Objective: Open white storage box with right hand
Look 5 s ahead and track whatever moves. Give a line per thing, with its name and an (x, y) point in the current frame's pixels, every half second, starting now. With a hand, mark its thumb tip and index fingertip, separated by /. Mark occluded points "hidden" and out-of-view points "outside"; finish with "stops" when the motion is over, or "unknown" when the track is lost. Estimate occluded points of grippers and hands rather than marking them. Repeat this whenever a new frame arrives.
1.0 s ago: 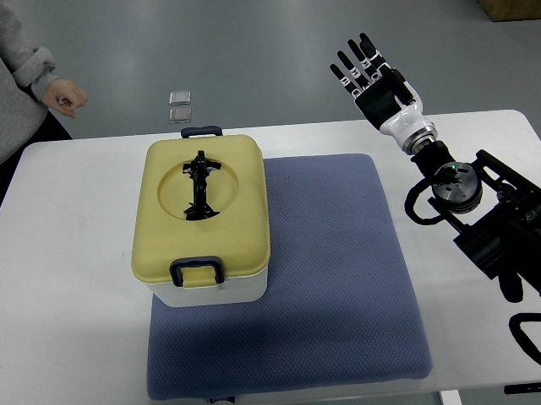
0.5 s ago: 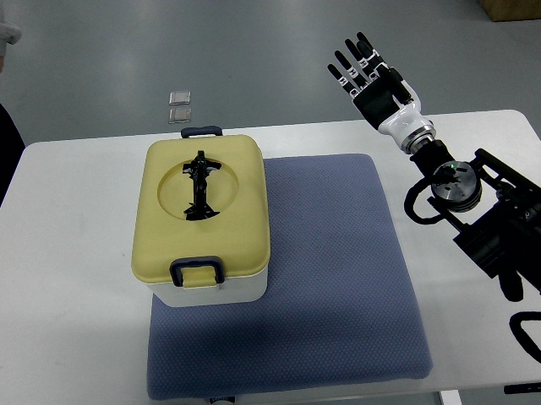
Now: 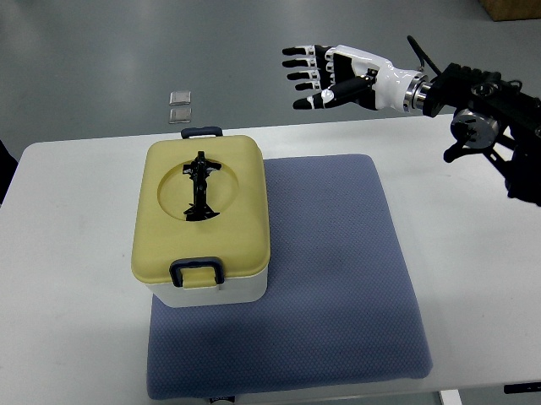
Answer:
yellow lid with black handle: (202, 207) (202, 207) (202, 207) (202, 207) (202, 207) (191, 199) (199, 160) (330, 111) (382, 182) (369, 221) (347, 240)
right robot hand: (294, 105)/(283, 51) (258, 135)/(189, 86) (233, 168)/(164, 124) (213, 193)/(147, 157) (209, 188)/(161, 172) (198, 167)/(173, 177) (223, 114)/(188, 120) (350, 69)/(320, 77) (399, 149)/(373, 153) (389, 195)/(365, 199) (358, 213)/(334, 220)

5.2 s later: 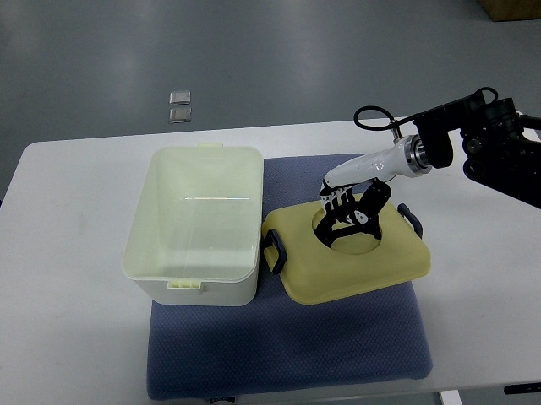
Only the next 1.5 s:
right robot hand: (350, 219)/(325, 226) (362, 244)/(306, 212) (388, 152)/(342, 118) (413, 60)/(378, 24)

